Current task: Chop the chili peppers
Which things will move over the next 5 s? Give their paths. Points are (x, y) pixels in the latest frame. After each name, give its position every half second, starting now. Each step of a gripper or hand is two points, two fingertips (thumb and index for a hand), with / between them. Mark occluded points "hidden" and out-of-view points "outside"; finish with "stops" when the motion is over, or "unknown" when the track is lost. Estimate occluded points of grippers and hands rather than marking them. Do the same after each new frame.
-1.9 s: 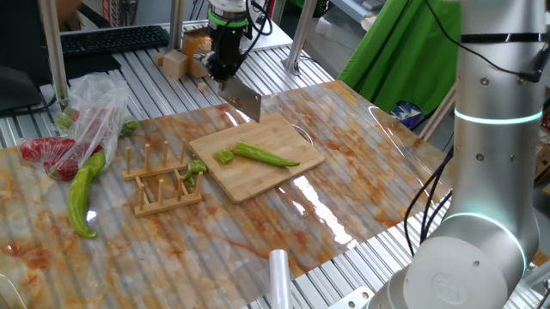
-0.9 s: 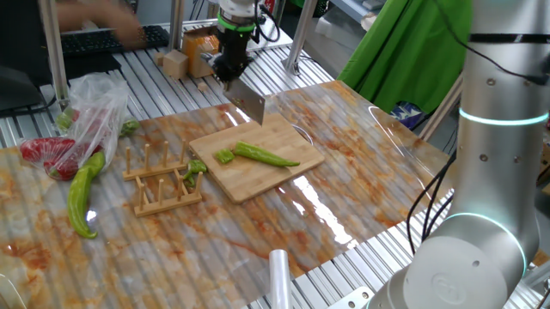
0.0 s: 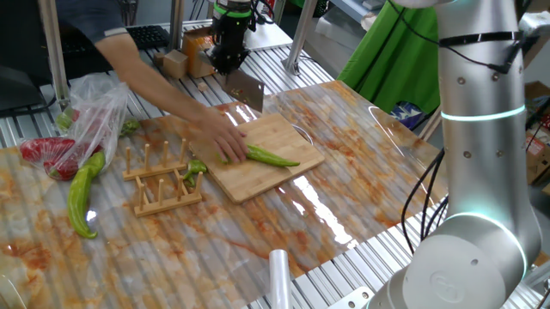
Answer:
steel cleaver: (240, 86) (241, 85) (254, 95) (249, 86) (248, 89) (247, 98) (249, 110) (250, 128) (253, 138) (252, 141) (251, 145)
long green chili pepper: (262, 155) (256, 146) stops
human hand: (246, 135)/(248, 153) (240, 139)/(246, 152) (218, 122)/(221, 136) (158, 38)/(151, 51) outside outside outside outside outside outside outside
gripper: (224, 84)/(224, 83) (226, 82)/(226, 82) (237, 92)/(237, 92) (232, 79)/(232, 79) (233, 83)/(233, 83) (230, 89)/(230, 89) (232, 102)/(232, 102) (231, 114)/(232, 114) (235, 124)/(235, 124) (234, 134)/(234, 134) (235, 135)/(235, 135)

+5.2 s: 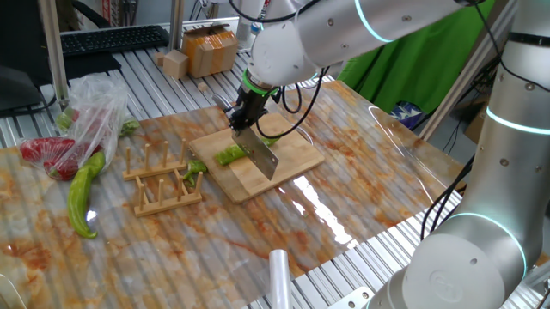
steel cleaver: (251, 147) (251, 148) (249, 150) (244, 155) (244, 156) (245, 157) (245, 156) (246, 155) (246, 152) (248, 149) (251, 146)
gripper: (235, 134)/(236, 134) (234, 134)/(235, 134) (232, 138)/(232, 138) (228, 143)/(229, 143) (228, 144)/(229, 144) (229, 144)/(229, 144) (229, 143)/(229, 143) (229, 142)/(229, 142) (230, 140)/(230, 140) (231, 137)/(232, 137) (235, 134)/(235, 134)

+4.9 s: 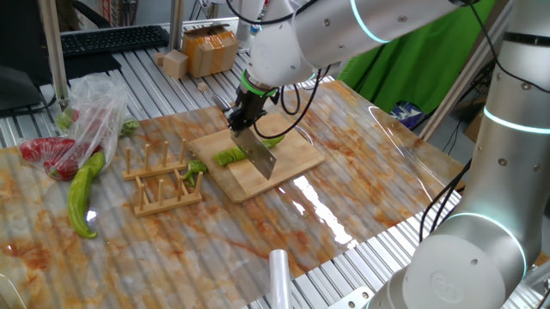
steel cleaver: (250, 147) (252, 146) (252, 150) (248, 156) (248, 156) (247, 156) stops

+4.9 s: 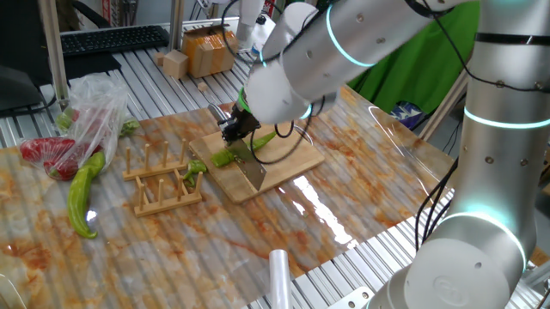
steel cleaver: (242, 156) (243, 157) (239, 157) (243, 156) (244, 154) (245, 152) (245, 149) (252, 142) (257, 141) stops
gripper: (228, 143)/(228, 143) (224, 144)/(224, 144) (225, 144)/(226, 144) (227, 142)/(227, 142) (228, 140)/(229, 140) (229, 138)/(229, 138) (230, 135)/(231, 135) (236, 129)/(237, 128) (240, 128)/(240, 128) stops

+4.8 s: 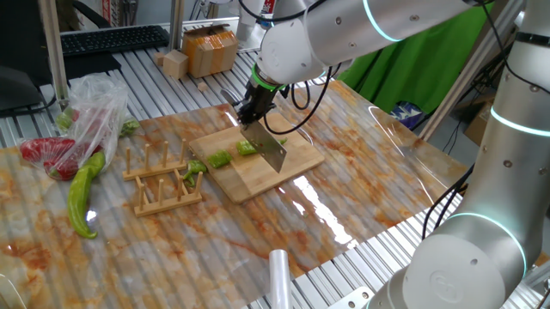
steel cleaver: (260, 140) (261, 139) (259, 142) (255, 149) (252, 150) (250, 150) (251, 151) (250, 153) (249, 154) stops
gripper: (243, 127)/(243, 127) (244, 126)/(244, 126) (243, 130)/(244, 130) (237, 138)/(237, 137) (236, 138)/(236, 138) (234, 137)/(234, 137) (235, 138)/(236, 138) (236, 138)/(236, 138) (232, 137)/(232, 137) stops

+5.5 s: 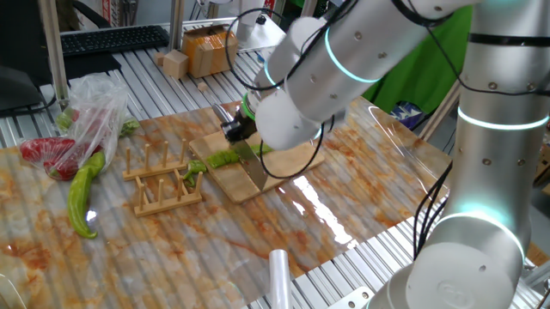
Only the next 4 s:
steel cleaver: (245, 156) (246, 151) (242, 147) (244, 148) (245, 148) (248, 143) (250, 139) (255, 136) (260, 134)
gripper: (230, 141)/(231, 141) (231, 135)/(231, 135) (227, 133)/(228, 133) (226, 136)/(227, 136) (229, 136)/(229, 136) (231, 134)/(231, 134) (235, 125)/(235, 125) (237, 121)/(237, 121) (243, 121)/(243, 121)

